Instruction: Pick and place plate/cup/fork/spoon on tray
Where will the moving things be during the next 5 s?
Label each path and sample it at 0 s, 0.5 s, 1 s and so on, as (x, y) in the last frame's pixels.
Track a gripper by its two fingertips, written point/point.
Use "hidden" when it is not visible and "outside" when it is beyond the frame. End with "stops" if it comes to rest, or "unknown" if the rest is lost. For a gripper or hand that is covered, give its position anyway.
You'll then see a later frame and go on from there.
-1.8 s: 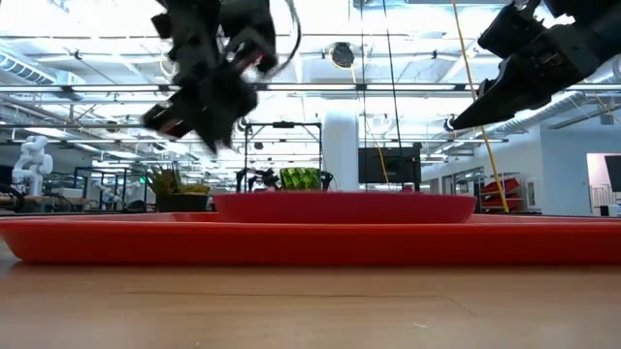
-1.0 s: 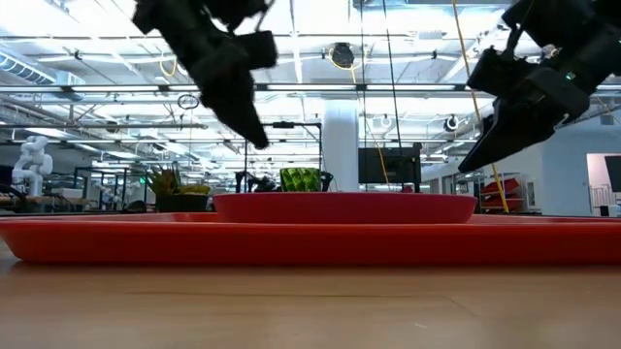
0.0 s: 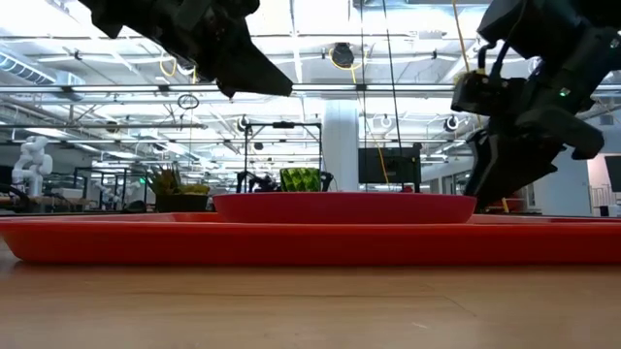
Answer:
pink round plate: (344, 210) (340, 210) (338, 210) (338, 210) (334, 210) (311, 210) (306, 210) stops
robot's left gripper: (290, 90)/(290, 85) (287, 77)/(287, 72) (287, 79)/(287, 74) (287, 80)/(286, 76) (287, 81)/(286, 77) (284, 85)/(284, 81) (284, 70)/(283, 66) (292, 1)/outside (289, 26)/(290, 21) (285, 9)/(286, 4) (278, 50)/(279, 48)
robot's right gripper: (476, 202)/(468, 200) (469, 198)/(460, 197) (470, 188)/(459, 188) (468, 196)/(458, 194) (459, 218)/(448, 216) (472, 210)/(458, 210) (419, 120)/(416, 122) (356, 71)/(357, 77) (328, 101)/(330, 103) (315, 104)/(318, 107) (311, 100)/(314, 102)

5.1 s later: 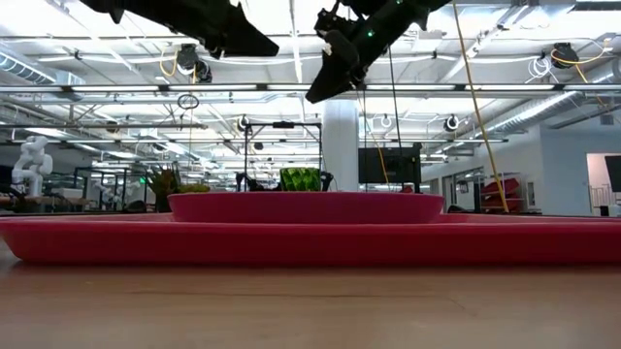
green translucent cup: (301, 191) (301, 191) (301, 191) (301, 191) (301, 191) (301, 191) (301, 191) (300, 191) (297, 191) (292, 191) (270, 182)
robot's left gripper: (278, 52)/(279, 50) (266, 95)/(269, 95) (265, 80)/(268, 80) (276, 126)/(277, 127) (283, 148)/(282, 149) (288, 155)/(286, 156) (288, 161)/(286, 163) (286, 172)/(283, 174) (288, 171)/(285, 173) (285, 188)/(282, 190) (265, 179)/(265, 179)
robot's right gripper: (311, 101)/(315, 103) (349, 129)/(350, 128) (394, 85)/(397, 88) (400, 59)/(402, 64) (403, 64)/(403, 69) (409, 78)/(410, 83) (412, 81)/(412, 87) (417, 86)/(417, 93) stops

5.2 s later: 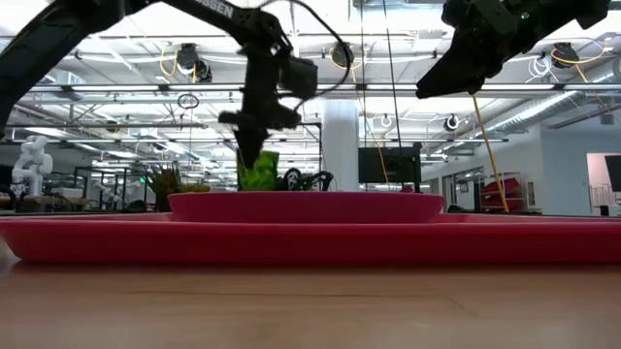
green translucent cup: (258, 176) (239, 125) (218, 144) (204, 168) (207, 171) (197, 180) (204, 180) stops
robot's left gripper: (250, 169)/(250, 169) (235, 115)/(235, 114) (196, 133)/(196, 133) (194, 156)/(193, 155) (204, 157)/(203, 156) (187, 177)/(186, 177) (194, 169)/(194, 169) (200, 168)/(200, 168) stops
robot's right gripper: (420, 86)/(419, 93) (426, 81)/(425, 88) (446, 60)/(445, 70) (450, 67)/(449, 77) stops

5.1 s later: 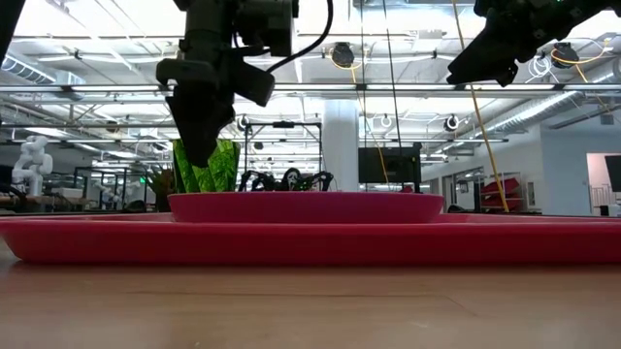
robot's left gripper: (203, 168)/(195, 166) (207, 157)/(198, 156) (226, 115)/(220, 111) (261, 59)/(245, 45) (299, 13)/outside (271, 36)/(267, 16) (255, 72)/(245, 61) (281, 50)/(281, 35) (287, 37)/(288, 19) (289, 39)/(289, 23) (286, 46)/(286, 31)
robot's right gripper: (450, 68)/(449, 78) (449, 65)/(448, 75) (451, 68)/(450, 78) (440, 41)/(435, 53) (449, 40)/(436, 53) (414, 101)/(412, 108) (407, 157)/(412, 160) (411, 158)/(415, 156) (416, 179)/(421, 179) (416, 215)/(421, 212) (419, 221)/(424, 218)

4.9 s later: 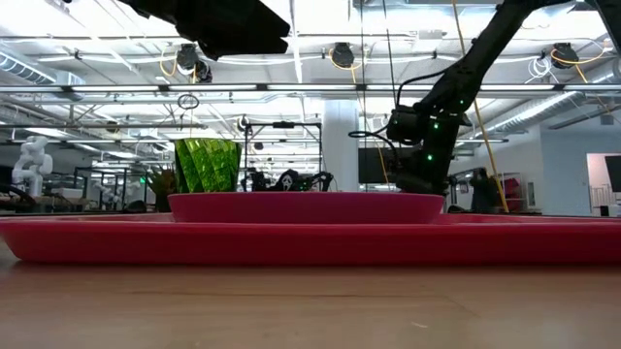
metal spoon: hidden hidden hidden hidden (510, 154) (506, 188) hidden hidden hidden hidden hidden
robot's left gripper: (286, 46)/(286, 31) (284, 51)/(284, 37) (285, 53)/(286, 39) (296, 55)/(305, 43) (304, 17)/(313, 5) (304, 15)/(312, 5) (303, 32)/(308, 28) (303, 32)/(308, 28) (303, 32)/(308, 28) (302, 34)/(307, 31) (302, 37)/(306, 34)
robot's right gripper: (418, 221)/(424, 218) (425, 221)/(425, 221) (444, 210)/(444, 210) (466, 155)/(466, 155) (479, 161)/(479, 161) (469, 200)/(469, 200) (451, 224)/(451, 224) (451, 227)/(451, 227) (451, 226)/(453, 227) (448, 225)/(452, 226) (441, 223)/(459, 226)

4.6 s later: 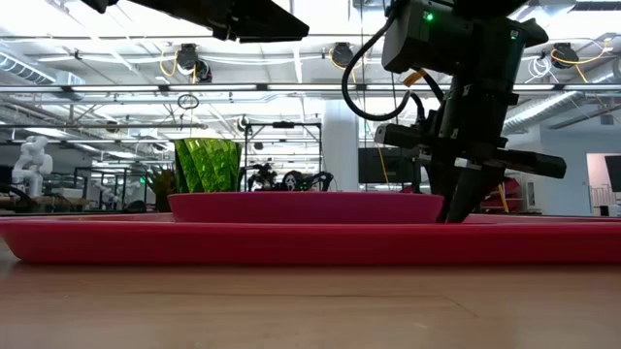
robot's left gripper: (302, 34)/(307, 31) (302, 38)/(306, 36) (299, 47)/(302, 45) (300, 51)/(304, 51) outside outside outside (316, 4)/outside (316, 6)/outside stops
robot's right gripper: (446, 225)/(454, 226) (441, 222)/(460, 225) (440, 181)/(458, 186) (491, 127)/(504, 136) outside outside outside outside outside outside outside

